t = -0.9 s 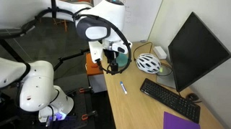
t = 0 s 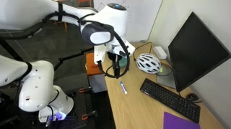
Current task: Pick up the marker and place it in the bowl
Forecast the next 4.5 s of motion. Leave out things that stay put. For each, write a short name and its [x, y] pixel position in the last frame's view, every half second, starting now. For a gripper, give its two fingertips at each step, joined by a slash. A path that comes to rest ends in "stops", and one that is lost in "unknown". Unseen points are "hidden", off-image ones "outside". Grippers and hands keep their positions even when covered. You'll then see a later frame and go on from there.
blue and white marker: [123, 87] [123, 87] [123, 87] [123, 87] [123, 87] [124, 86] [126, 78] [127, 67] [122, 59] [122, 58]
gripper: [116, 76]/[114, 65] [125, 89]/[127, 79] [126, 90]/[132, 83] [123, 91]/[131, 86] [120, 91]/[127, 87] [123, 91]/[126, 89] [127, 84]/[129, 83] [129, 69]/[130, 67] [123, 60]/[124, 59] [123, 59]/[124, 58]

